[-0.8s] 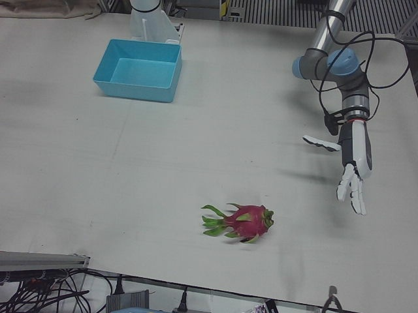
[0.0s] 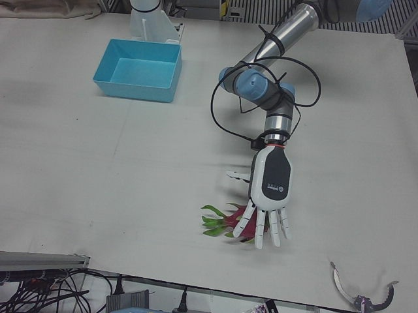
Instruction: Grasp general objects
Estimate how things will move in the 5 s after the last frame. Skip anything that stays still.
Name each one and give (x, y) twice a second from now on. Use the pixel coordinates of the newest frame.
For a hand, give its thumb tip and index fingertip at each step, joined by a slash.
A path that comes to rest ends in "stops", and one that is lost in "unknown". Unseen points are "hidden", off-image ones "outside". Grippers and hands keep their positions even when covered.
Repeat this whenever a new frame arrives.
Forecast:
red dragon fruit with green leaves: (242, 222) (241, 222) (239, 222) (235, 220) (234, 219) (234, 219) (234, 218) (232, 215) (231, 209) (226, 201) (221, 192)
five-fingered robot hand: (227, 173)/(235, 235) (222, 176)/(231, 234) (217, 179)/(227, 233) (217, 183)/(232, 237) (216, 189)/(232, 238) (216, 194)/(230, 238) (214, 194)/(229, 237) (213, 194)/(228, 235) (215, 194)/(227, 231) (209, 188)/(221, 222) (204, 183)/(216, 212)

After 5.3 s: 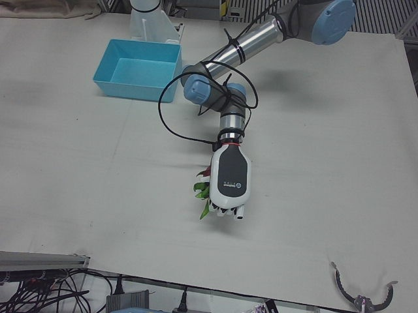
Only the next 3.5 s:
red dragon fruit with green leaves: (218, 186) (208, 179) (193, 168) (161, 146) (130, 124) (101, 93) (98, 75) (96, 58)
five-fingered robot hand: (201, 179)/(212, 207) (190, 171)/(201, 199) (177, 160)/(185, 189) (148, 136)/(152, 165) (120, 112)/(119, 141) (93, 78)/(87, 110) (92, 60)/(82, 90) (90, 42)/(77, 69)

